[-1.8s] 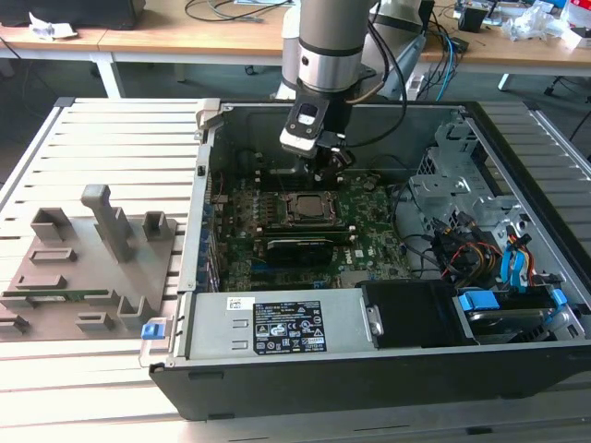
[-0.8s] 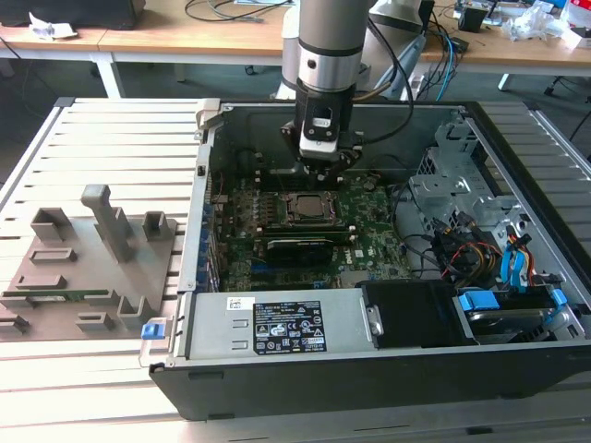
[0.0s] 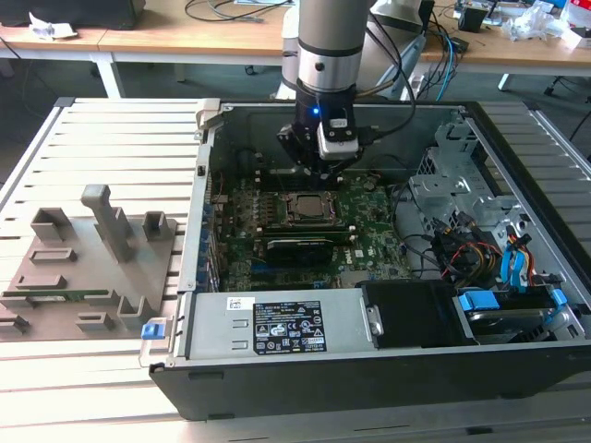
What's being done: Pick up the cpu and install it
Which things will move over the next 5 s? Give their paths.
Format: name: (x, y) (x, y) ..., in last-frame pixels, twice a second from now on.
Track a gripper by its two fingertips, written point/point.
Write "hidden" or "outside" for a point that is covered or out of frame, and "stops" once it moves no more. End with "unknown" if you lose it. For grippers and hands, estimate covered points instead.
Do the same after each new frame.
thin metal CPU socket lever: (281, 183) (281, 183) (281, 183) (281, 183) (281, 183) (281, 183) (281, 183) (281, 183) (283, 182) (294, 182) (306, 184)
black robot gripper: (317, 186)/(321, 185) (317, 187)/(321, 185) (318, 187)/(321, 185) (314, 187)/(317, 184) (309, 185)/(312, 183) (287, 183)/(290, 180) (269, 180)/(272, 177) (267, 176)/(270, 174) (274, 174)/(277, 171) (285, 173)/(288, 170) (287, 173)/(290, 170)

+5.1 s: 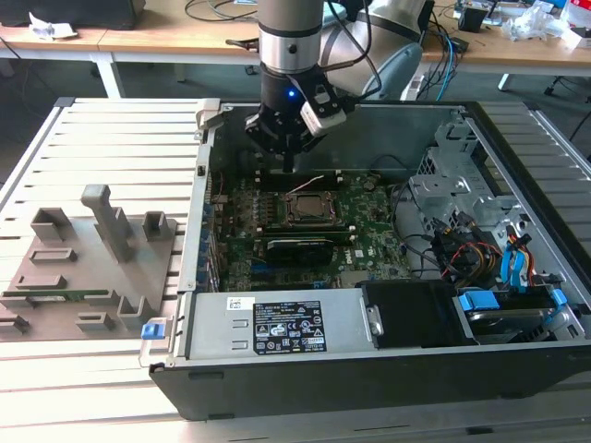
thin metal CPU socket lever: (332, 209) (332, 209) (332, 209) (332, 209) (332, 209) (323, 211) (313, 213) stops
black robot gripper: (287, 173)/(290, 170) (289, 178)/(292, 175) (291, 183)/(294, 180) (294, 187)/(297, 184) (298, 188)/(300, 185) (302, 190)/(305, 187) (307, 192)/(310, 190) (311, 194)/(314, 191) (315, 196)/(318, 193) stops

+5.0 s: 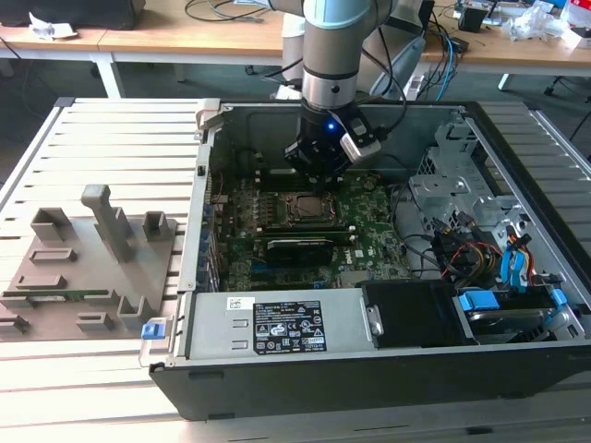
black robot gripper: (319, 196)/(321, 193) (320, 202)/(323, 199) (323, 205)/(326, 203) (327, 189)/(330, 186) (328, 186)/(331, 183) (327, 188)/(330, 185) (326, 200)/(329, 197) (322, 210)/(326, 208) (312, 214)/(315, 212) (301, 219)/(305, 216) (291, 223)/(294, 220)

